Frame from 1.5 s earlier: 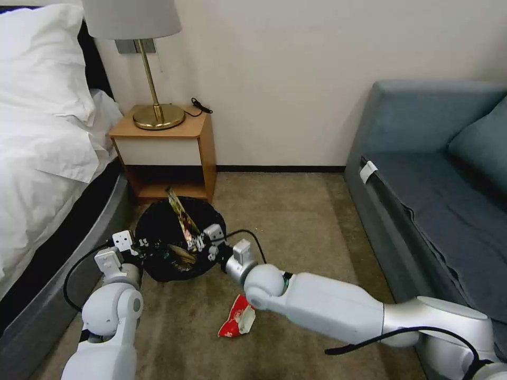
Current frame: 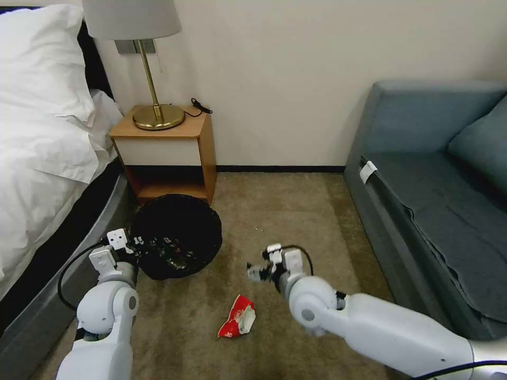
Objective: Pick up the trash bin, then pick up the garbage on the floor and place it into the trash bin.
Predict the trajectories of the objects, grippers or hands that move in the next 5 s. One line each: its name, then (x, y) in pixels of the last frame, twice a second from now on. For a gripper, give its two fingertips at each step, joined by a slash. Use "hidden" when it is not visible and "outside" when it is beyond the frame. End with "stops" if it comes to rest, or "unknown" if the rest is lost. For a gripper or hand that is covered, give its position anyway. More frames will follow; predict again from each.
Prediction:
crumpled red and white packaging: (238, 318) (238, 318) (238, 318) (238, 318) (238, 318) (240, 317) (244, 316) (254, 310) (272, 246) (211, 233) (186, 230)
dark printed snack wrapper: (176, 255) (172, 255) (169, 256) (166, 258) (166, 258) (166, 258) (166, 258) (166, 258) (168, 257) hidden hidden
robot's left gripper: (137, 234)/(138, 233) (134, 234)/(135, 234) (130, 236)/(131, 236) (126, 238)/(127, 238) (128, 236)/(129, 236) (128, 237)/(129, 237) (128, 237)/(129, 237) (128, 237)/(129, 237) (130, 236)/(131, 236) (140, 238)/(141, 238) (144, 238)/(145, 237)
robot's right gripper: (278, 259)/(249, 267) (267, 308)/(238, 321) (262, 313)/(235, 327) (249, 318)/(223, 330) (254, 319)/(230, 331) (259, 309)/(237, 319) (257, 310)/(246, 316) (256, 305)/(256, 305) (275, 242)/(275, 242) (191, 202)/(191, 202) (198, 230)/(191, 234)

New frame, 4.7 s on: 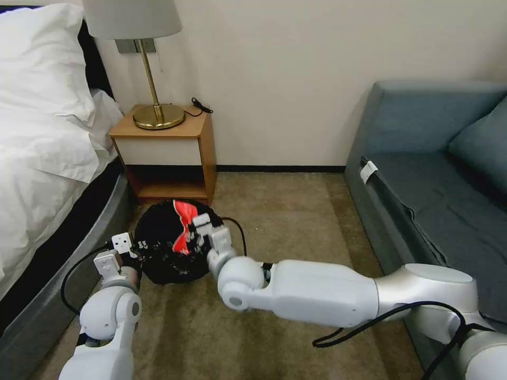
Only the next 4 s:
trash bin with black liner: (179, 242) (183, 244) (187, 254) (192, 267) (190, 272) stops
crumpled red and white packaging: (186, 227) (186, 231) (193, 248) (201, 268) (202, 275) stops
robot's left gripper: (141, 237)/(142, 237) (145, 238)/(146, 238) (146, 241)/(147, 241) (155, 261)/(156, 260) (157, 275)/(158, 274) (140, 260)/(155, 255) (133, 230)/(166, 226) (141, 233)/(175, 233) (144, 237)/(180, 239)
robot's right gripper: (191, 225)/(191, 225) (200, 228)/(186, 234) (207, 221)/(176, 235) (229, 188)/(197, 198) (239, 192)/(207, 201) (251, 191)/(220, 199) (295, 163)/(261, 168) (391, 176)/(342, 180) (379, 222)/(331, 218)

